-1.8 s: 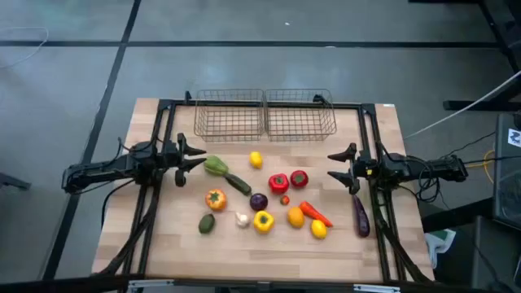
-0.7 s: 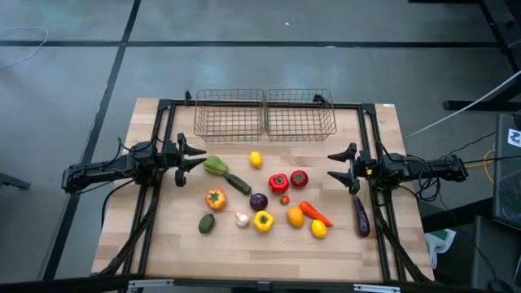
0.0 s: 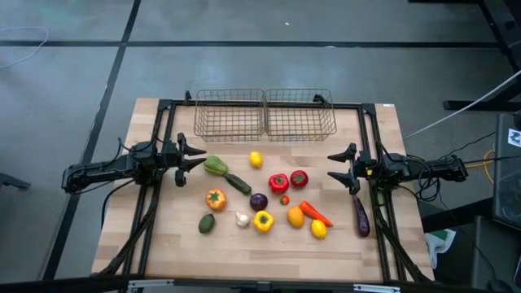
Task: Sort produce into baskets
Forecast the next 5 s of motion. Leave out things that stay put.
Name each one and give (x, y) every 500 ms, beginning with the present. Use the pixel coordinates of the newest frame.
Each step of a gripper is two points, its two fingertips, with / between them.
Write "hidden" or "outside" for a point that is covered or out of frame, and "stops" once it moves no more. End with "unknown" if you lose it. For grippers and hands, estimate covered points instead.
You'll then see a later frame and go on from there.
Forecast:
robot's right gripper: (327, 172)/(327, 157) (328, 175)/(327, 160) (330, 174)/(327, 161) (330, 165)/(329, 149) (308, 173)/(310, 156) (300, 181)/(301, 164) (299, 184)/(300, 168) stops

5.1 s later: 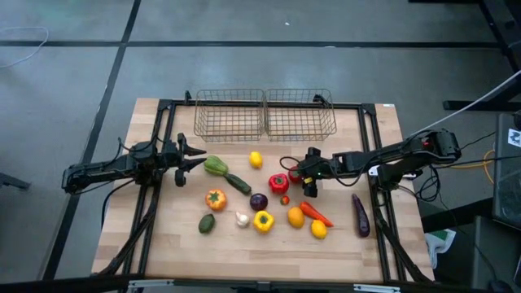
red tomato: (297, 175) (298, 175) (298, 175) (299, 175) (295, 173) (293, 159) (293, 135) (296, 118) (305, 114) stops
robot's right gripper: (296, 182)/(298, 167) (296, 182)/(299, 166) (298, 182)/(301, 167) (298, 181)/(301, 168) (297, 181)/(299, 167) (292, 171)/(294, 157) (287, 141)/(291, 126) (294, 122)/(300, 109) (304, 116)/(310, 106) (302, 116)/(308, 106) (300, 119)/(306, 109)

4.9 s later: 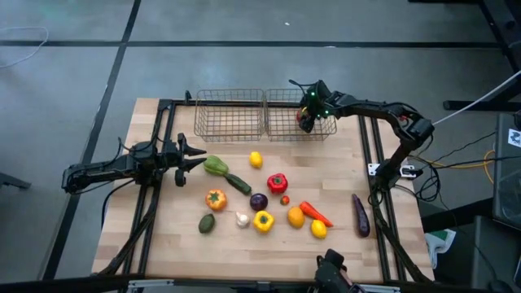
robot's right gripper: (300, 119)/(306, 109) (300, 119)/(307, 110) (299, 120)/(306, 109) (298, 120)/(305, 108) (295, 117)/(302, 105) (294, 147)/(297, 132) (291, 177)/(288, 159) (300, 199)/(297, 181) (316, 216)/(317, 198) (313, 232)/(321, 216) (313, 241)/(325, 227)

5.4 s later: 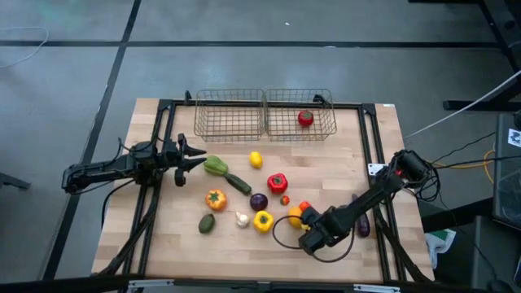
yellow lemon: hidden hidden hidden hidden (304, 134) (306, 127) (308, 115) (308, 115) (307, 120) (309, 124) (316, 127)
robot's right gripper: (309, 240)/(321, 227) (308, 237)/(318, 226) (309, 238)/(317, 228) (301, 224)/(309, 214) (294, 165)/(301, 154) (310, 110)/(320, 101) (308, 116)/(317, 108) (302, 125)/(309, 116) (300, 128)/(307, 119) (302, 127)/(310, 116) (302, 127)/(311, 116)

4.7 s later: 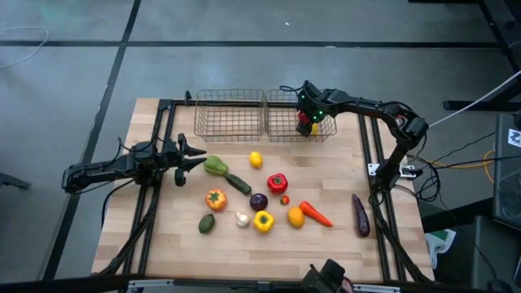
dark green cucumber: (238, 184) (238, 184) (238, 184) (238, 184) (238, 184) (238, 184) (238, 184) (244, 178) (251, 172) (258, 166) (250, 145)
robot's left gripper: (206, 153)/(206, 159) (204, 150)/(204, 156) (205, 146)/(205, 152) (234, 160)/(233, 168) (253, 169)/(251, 180) (247, 176)/(244, 188) (243, 180)/(239, 191) (241, 182)/(238, 191) (248, 180)/(246, 187) (263, 162)/(262, 170) (253, 125)/(254, 132)
robot's right gripper: (302, 127)/(310, 115) (303, 128)/(312, 117) (306, 116)/(315, 103) (315, 107)/(325, 94) (317, 113)/(325, 99) (312, 123)/(316, 109) (312, 124)/(315, 110) (312, 125)/(315, 111) (314, 127)/(317, 113) (317, 131)/(320, 118) (316, 145)/(318, 132)

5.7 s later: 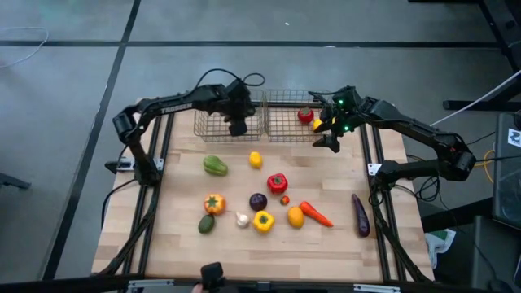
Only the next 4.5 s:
robot's left gripper: (242, 113)/(244, 119) (244, 120)/(244, 127) (244, 123)/(245, 129) (243, 120)/(244, 126) (240, 112)/(242, 118) (239, 112)/(241, 118) (238, 108)/(242, 114) (239, 106)/(242, 113) (250, 111)/(252, 120) (245, 147)/(244, 157)

